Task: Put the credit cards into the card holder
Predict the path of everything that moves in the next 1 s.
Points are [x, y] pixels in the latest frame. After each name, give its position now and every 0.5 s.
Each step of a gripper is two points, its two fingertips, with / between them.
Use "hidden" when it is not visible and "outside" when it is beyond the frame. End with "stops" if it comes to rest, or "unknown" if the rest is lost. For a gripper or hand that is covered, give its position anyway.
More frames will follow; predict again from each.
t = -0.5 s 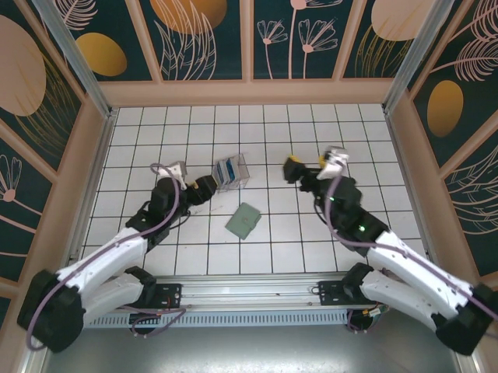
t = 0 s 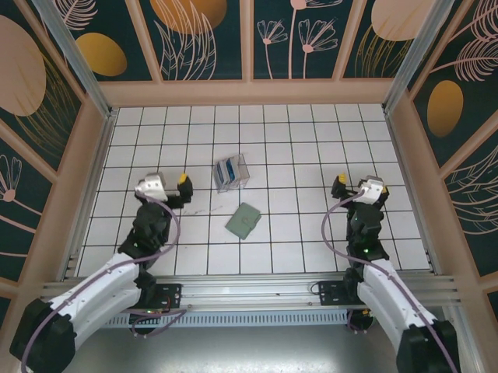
robot's left gripper: [152, 177]/[182, 173] [134, 183]/[163, 178] [130, 169]/[158, 164]
robot's right gripper: [345, 174]/[375, 181] [342, 178]/[369, 183] [342, 168]/[368, 174]

